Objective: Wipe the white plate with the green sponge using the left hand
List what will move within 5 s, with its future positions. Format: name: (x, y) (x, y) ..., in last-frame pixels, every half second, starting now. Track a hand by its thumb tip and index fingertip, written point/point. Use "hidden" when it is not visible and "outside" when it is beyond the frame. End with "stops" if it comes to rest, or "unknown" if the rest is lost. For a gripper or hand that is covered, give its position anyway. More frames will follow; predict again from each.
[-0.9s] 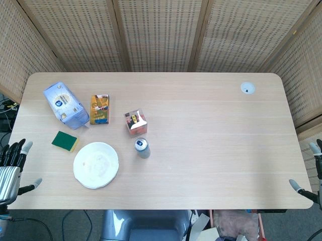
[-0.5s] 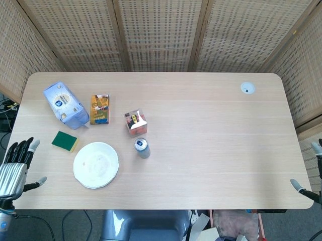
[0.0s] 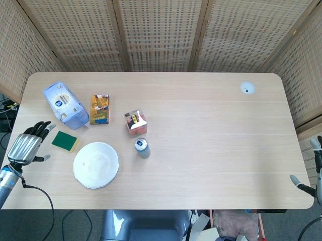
green and yellow sponge: (65, 142) (65, 142) (66, 142) (70, 144) (83, 149) (84, 160) (85, 160) (86, 160) (87, 158) (86, 162) (87, 162)
left robot hand: (49, 156)/(55, 125) (63, 153)/(67, 129) (66, 153)/(71, 132) (70, 154)/(76, 135) (81, 159)/(89, 140) (83, 170)/(88, 151) (84, 169)/(88, 151) (85, 169)/(89, 151) (86, 168)/(90, 149) (85, 171)/(90, 153) (87, 171)/(90, 153)
right robot hand: (291, 176)/(311, 140) (293, 174)/(313, 138) (293, 173)/(313, 137) (293, 173)/(313, 137) (295, 174)/(316, 137) (295, 175)/(317, 138) (296, 175)/(318, 138) (296, 175)/(319, 138) (297, 175)/(320, 139) stops

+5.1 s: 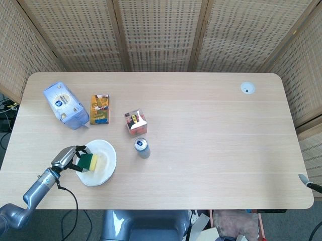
green and yellow sponge: (88, 162) (89, 159) (90, 157) (92, 155) (93, 156) (95, 156) (98, 155) (96, 155) (94, 159) (91, 149) (71, 142)
white plate: (96, 163) (98, 162) (98, 161) (101, 160) (100, 160) (100, 161) (101, 160) (100, 160) (100, 161) (103, 160) (103, 160)
left robot hand: (87, 171)/(91, 153) (88, 168)/(92, 150) (90, 166)/(93, 148) (91, 164)/(94, 146) (92, 165)/(96, 147) (94, 165)/(97, 148) (97, 164)/(100, 146) (95, 164)/(98, 146) (93, 167)/(97, 150) (90, 159)/(94, 140) (73, 151)/(74, 133)

